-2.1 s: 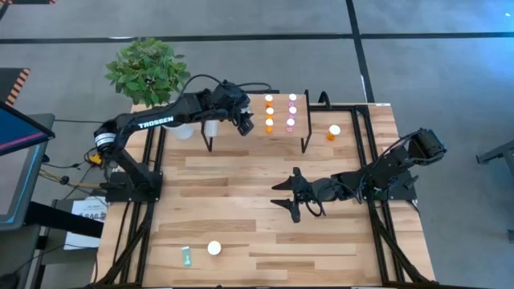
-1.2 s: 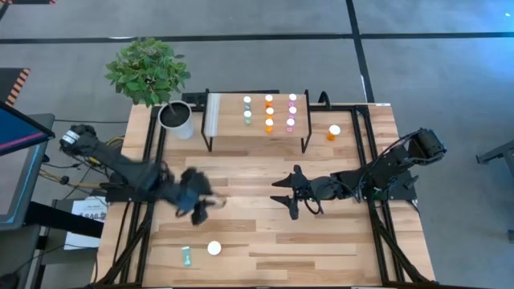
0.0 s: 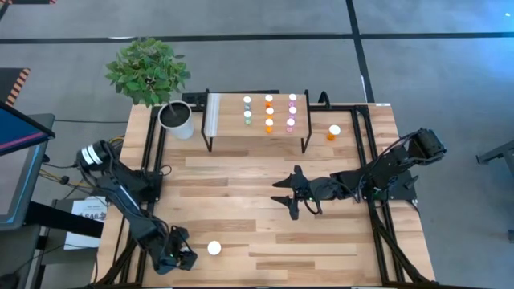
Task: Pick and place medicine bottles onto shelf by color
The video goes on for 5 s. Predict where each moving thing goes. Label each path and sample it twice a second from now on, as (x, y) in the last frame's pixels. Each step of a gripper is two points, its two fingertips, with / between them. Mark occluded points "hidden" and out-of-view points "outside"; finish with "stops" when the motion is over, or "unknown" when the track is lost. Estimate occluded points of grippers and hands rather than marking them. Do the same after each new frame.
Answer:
small teal bottle with white cap: hidden hidden hidden (198, 210) (215, 203) (238, 195) (251, 194) stops
robot's left gripper: (178, 260)/(189, 265) (185, 255)/(190, 257) (190, 246)/(196, 249) (194, 231)/(196, 233) (214, 196)/(216, 200) (246, 195)/(246, 200) (259, 193)/(259, 199) (256, 198)/(256, 203) (257, 196)/(257, 202) (257, 197)/(257, 202) (250, 191)/(251, 202)
robot's right gripper: (270, 197)/(273, 184) (270, 197)/(273, 184) (270, 197)/(273, 184) (270, 197)/(273, 184) (268, 197)/(269, 184) (272, 202)/(270, 186) (256, 202)/(256, 187) (252, 203)/(252, 189) stops

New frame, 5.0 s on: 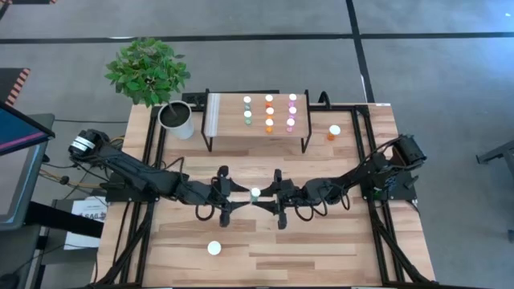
robot's left gripper: (250, 191)/(251, 202) (245, 184)/(245, 197) (249, 177)/(250, 192) (251, 178)/(252, 194) (253, 176)/(254, 191) (255, 180)/(254, 196) (255, 179)/(255, 195) (255, 179)/(255, 195) (254, 183)/(254, 199) stops

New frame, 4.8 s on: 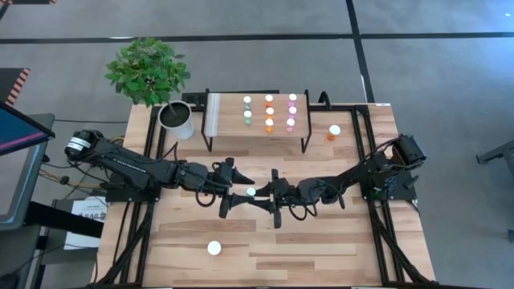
small teal bottle with white cap: (251, 194) (251, 194) (251, 187) (251, 180) (251, 159) (248, 139) (247, 130) (247, 128) stops
robot's left gripper: (254, 184)/(254, 198) (254, 187)/(254, 197) (254, 189)/(254, 195) (254, 187)/(254, 194) (252, 142)/(254, 148) (253, 130)/(256, 135) (247, 123)/(251, 127) (246, 120)/(250, 124) (247, 121)/(250, 125) (246, 120)/(251, 126) (243, 118)/(249, 125)
robot's right gripper: (248, 201)/(248, 194) (248, 201)/(248, 194) (248, 201)/(248, 192) (250, 209)/(251, 194) (263, 208)/(266, 193) (265, 213)/(268, 198) stops

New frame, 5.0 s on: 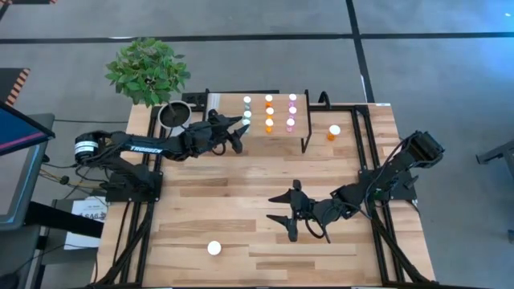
robot's left gripper: (243, 118)/(249, 125) (236, 132)/(241, 141) (235, 159)/(238, 169) (233, 162)/(235, 173) stops
robot's right gripper: (266, 215)/(269, 199) (275, 206)/(279, 191) (301, 184)/(310, 174) (319, 163)/(330, 159) (328, 142)/(341, 142) (330, 131)/(343, 131) (331, 134)/(344, 134) (331, 133)/(341, 132) (328, 137)/(335, 136) (323, 152)/(328, 151) (325, 145)/(338, 142)

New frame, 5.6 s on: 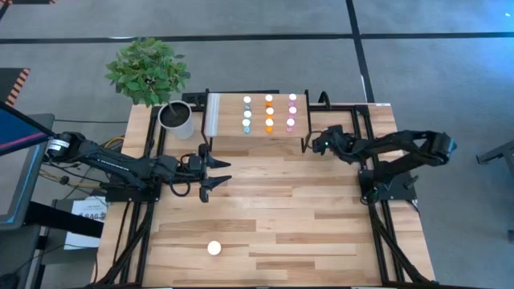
large orange bottle with white cap: hidden hidden (316, 161) (303, 177) (281, 194) (269, 204) (266, 202) (263, 200) (262, 198) stops
robot's left gripper: (231, 166)/(232, 176) (231, 166)/(232, 177) (232, 170)/(231, 181) (240, 184)/(239, 194) (264, 192)/(262, 207) (270, 189)/(268, 207) (269, 193)/(267, 212) (269, 191)/(268, 209) (270, 189)/(269, 207) stops
robot's right gripper: (319, 137)/(336, 135) (320, 140)/(330, 138) (318, 154)/(325, 152) (297, 186)/(300, 179) (275, 203)/(278, 194) (264, 214)/(266, 203) (261, 212)/(263, 201) (258, 209)/(260, 199) stops

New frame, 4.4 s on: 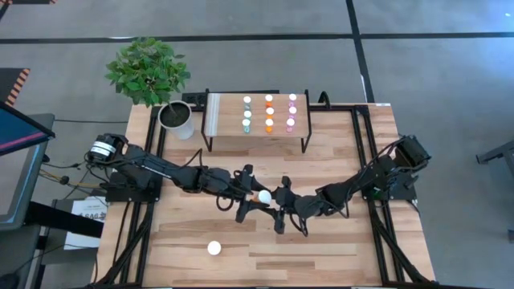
large orange bottle with white cap: (261, 197) (261, 197) (258, 190) (227, 139) (218, 109) (225, 103) stops
robot's left gripper: (270, 192)/(269, 205) (270, 193)/(269, 204) (266, 187)/(266, 197) (232, 131)/(239, 141) (220, 102)/(228, 106) (227, 95)/(236, 98) (223, 94)/(231, 96) (223, 94)/(231, 96) (223, 94)/(232, 97) (223, 96)/(235, 100) (218, 94)/(230, 99)

